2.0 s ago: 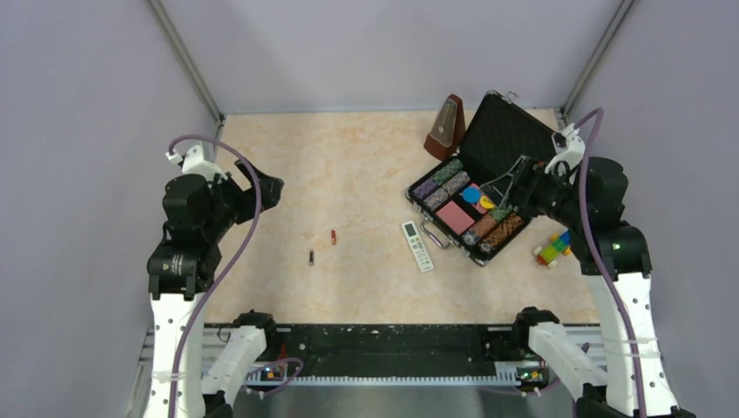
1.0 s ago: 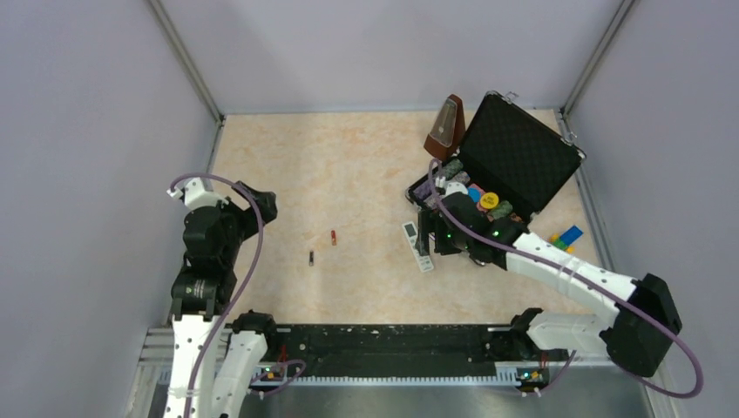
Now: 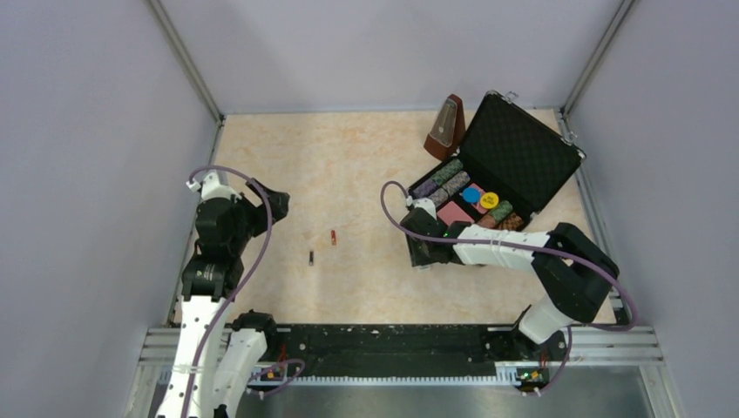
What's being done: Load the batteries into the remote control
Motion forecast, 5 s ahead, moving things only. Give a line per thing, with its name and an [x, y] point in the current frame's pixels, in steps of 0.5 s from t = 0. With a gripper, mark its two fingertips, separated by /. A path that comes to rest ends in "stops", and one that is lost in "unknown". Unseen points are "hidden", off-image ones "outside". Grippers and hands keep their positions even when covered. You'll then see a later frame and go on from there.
white remote control: [418, 246] [384, 229] [326, 188] [318, 189] [309, 193] [297, 200] [300, 207] [314, 204] [323, 173] [316, 178] [312, 177]
robot's left gripper: [261, 211]/[286, 194] [296, 195]/[314, 183] [311, 172]/[318, 169] [316, 170]/[317, 167] [307, 177]/[311, 170] [290, 191]/[297, 180] [293, 202]/[300, 192] [300, 207]/[317, 192] [315, 174]/[321, 167] [316, 168]/[317, 165] [314, 166]/[314, 164]
robot's right gripper: [414, 258]/[425, 255] [365, 225]/[375, 224] [327, 203]/[332, 206] [319, 206]/[322, 209] [319, 206]/[337, 213] [301, 223]/[327, 214] [308, 224]/[312, 222] [319, 217]/[323, 216] [329, 196]/[331, 196] [325, 198]/[326, 199] [321, 194]/[327, 201]

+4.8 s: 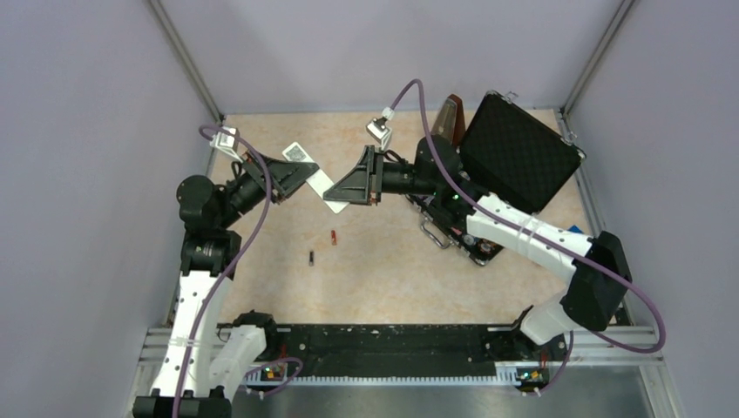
white remote control: [316, 178] [308, 177] [304, 178] [306, 180] [318, 182] [325, 186] [329, 189] [308, 170] [307, 170] [308, 173] [309, 176]
white battery cover: [331, 197] [327, 194] [324, 193] [326, 193] [336, 196] [342, 200] [345, 203] [331, 182] [329, 182] [329, 186] [330, 189]
robot's left gripper: [316, 167]/[316, 164] [306, 165]/[306, 163] [300, 168]/[300, 164] [301, 173]/[300, 168] [314, 172]/[315, 168] [320, 175]/[320, 171] [324, 182]/[325, 177] [306, 164]/[307, 160] [302, 163]/[302, 159] [305, 168]/[305, 163] [305, 172]/[305, 167]
robot's right gripper: [323, 197]/[325, 198] [316, 184]/[321, 193] [312, 186]/[315, 194] [316, 191]/[317, 194] [328, 195]/[329, 197] [333, 199]/[334, 201] [339, 203]/[340, 206] [336, 199]/[339, 205] [320, 185]/[324, 196] [318, 181]/[322, 193] [319, 183]/[319, 188]

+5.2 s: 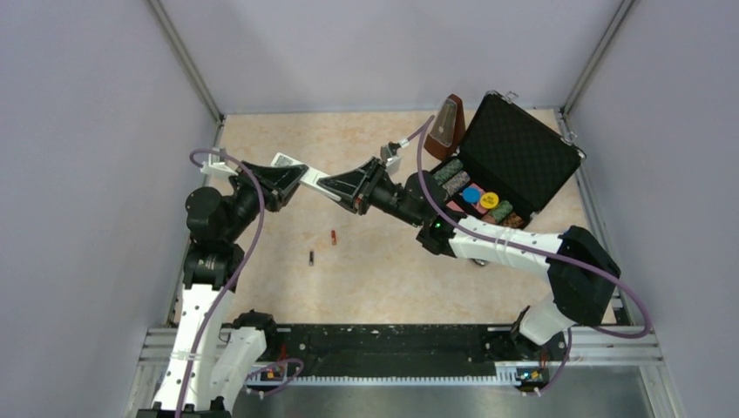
white remote control: [309, 177] [315, 182] [316, 185] [313, 185] [310, 187] [302, 195] [300, 202] [300, 205] [297, 207] [263, 210] [247, 217]
white battery cover: [330, 191] [339, 199] [341, 201] [343, 204] [349, 210] [367, 225] [381, 251] [385, 268] stops
robot's left gripper: [304, 170]/[304, 165] [310, 175]/[311, 170] [311, 177]/[311, 173] [306, 177]/[308, 173] [305, 180]/[308, 177] [296, 191]/[299, 187] [294, 198]/[299, 194] [295, 201]/[299, 198] [292, 202]/[297, 199] [254, 207]/[259, 202] [237, 217]/[242, 211]
robot's right gripper: [319, 183]/[320, 187] [331, 192]/[331, 196] [330, 194]/[331, 198] [333, 197]/[336, 206] [338, 205]/[339, 208] [349, 212]/[349, 212] [377, 255]/[377, 255] [382, 265]/[387, 267] [380, 250]/[397, 253] [327, 226]/[338, 225] [333, 234]/[342, 232]

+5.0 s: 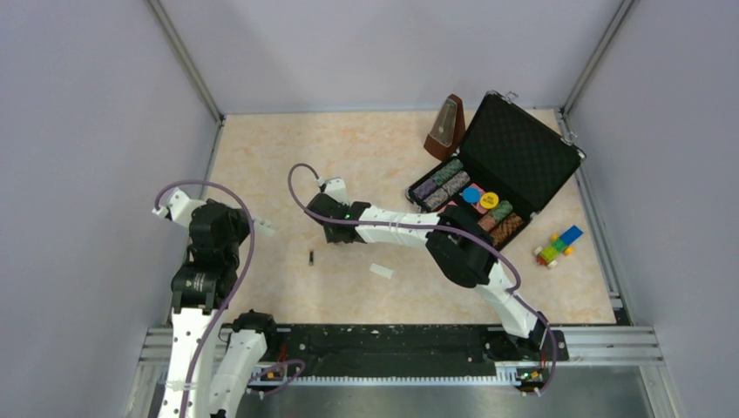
white remote control: [246, 217] [239, 224] [274, 216] [312, 208] [330, 203] [328, 196] stops
red battery: hidden hidden hidden hidden [359, 201] [336, 208] [334, 202] [335, 205] [336, 207] stops
robot's left gripper: [236, 217]/[241, 211] [229, 223]/[234, 217] [262, 213]/[267, 209] [318, 199]/[321, 197] [331, 199]/[333, 199] [330, 185]/[329, 183] stops
robot's right gripper: [333, 234]/[342, 232] [340, 237]/[341, 236] [351, 235]/[352, 235] [375, 197]/[376, 197] [358, 195]/[358, 195] [331, 206]/[332, 205] [331, 199]/[332, 198] [332, 203]/[333, 202] [333, 206]/[335, 204] [335, 210]/[338, 207] [332, 210]/[344, 199]

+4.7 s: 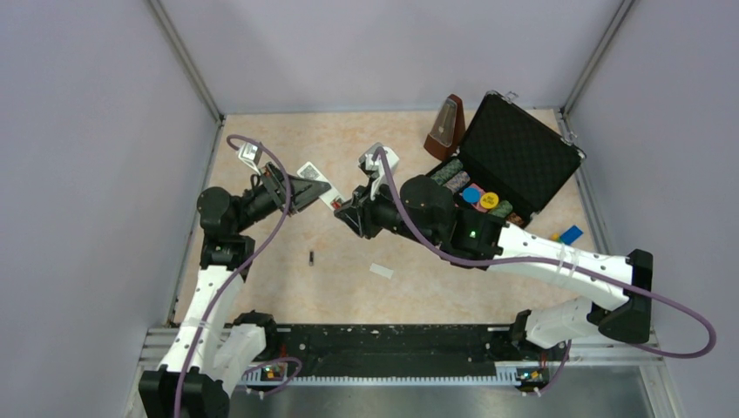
white remote control: [327, 194] [327, 194] [325, 193] [324, 193] [324, 194] [323, 193] [323, 191] [325, 188] [325, 189] [316, 190] [274, 194]
red battery: [341, 210] [341, 210] [340, 208] [339, 208] [339, 210] hidden hidden hidden hidden hidden [312, 199]
robot's left gripper: [329, 185]/[329, 183] [329, 185]/[328, 183] [326, 183]/[326, 182] [325, 182]/[325, 180] [325, 184]/[324, 182] [325, 184]/[324, 182] [325, 181]/[324, 178] [327, 180]/[325, 175] [325, 181]/[323, 176] [323, 186]/[323, 181] [267, 194]/[273, 190]
robot's right gripper: [335, 211]/[341, 206] [333, 207]/[358, 191] [349, 199]/[376, 208] [326, 195]/[347, 209] [327, 192]/[344, 205] [329, 199]/[339, 206] [329, 197]/[336, 202] [330, 194]/[334, 197] [328, 194]/[344, 205] [332, 195]/[349, 205] [339, 211]/[357, 216]

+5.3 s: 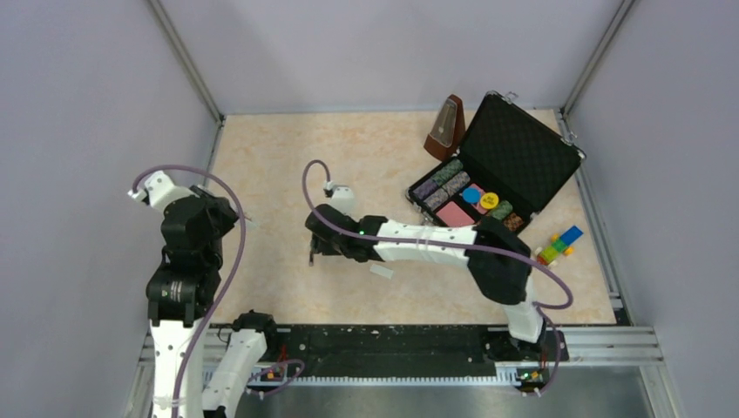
white remote control: [229, 208] [203, 211] [212, 211] [219, 210] [248, 208] [317, 207] [344, 213] [350, 225] stops
red battery: hidden hidden hidden hidden hidden [326, 221] [349, 229] [352, 240] stops
black battery: [311, 257] hidden hidden hidden hidden hidden [369, 243] [358, 247] stops
robot's left gripper: [218, 205]/[224, 199] [203, 208]/[210, 202] [209, 210]/[215, 204] [209, 210]/[215, 204] [236, 205]/[243, 200] [325, 196]/[328, 194] [347, 206]/[348, 204] [353, 217]/[354, 215] stops
robot's right gripper: [313, 244]/[327, 243] [303, 269]/[315, 267] [307, 266]/[318, 263] [315, 259]/[317, 259] [349, 255]/[350, 255] [382, 232]/[383, 232] [371, 247]/[371, 247] [363, 254]/[363, 254] [361, 251]/[362, 251] [360, 246]/[361, 246] [358, 245]/[362, 244]

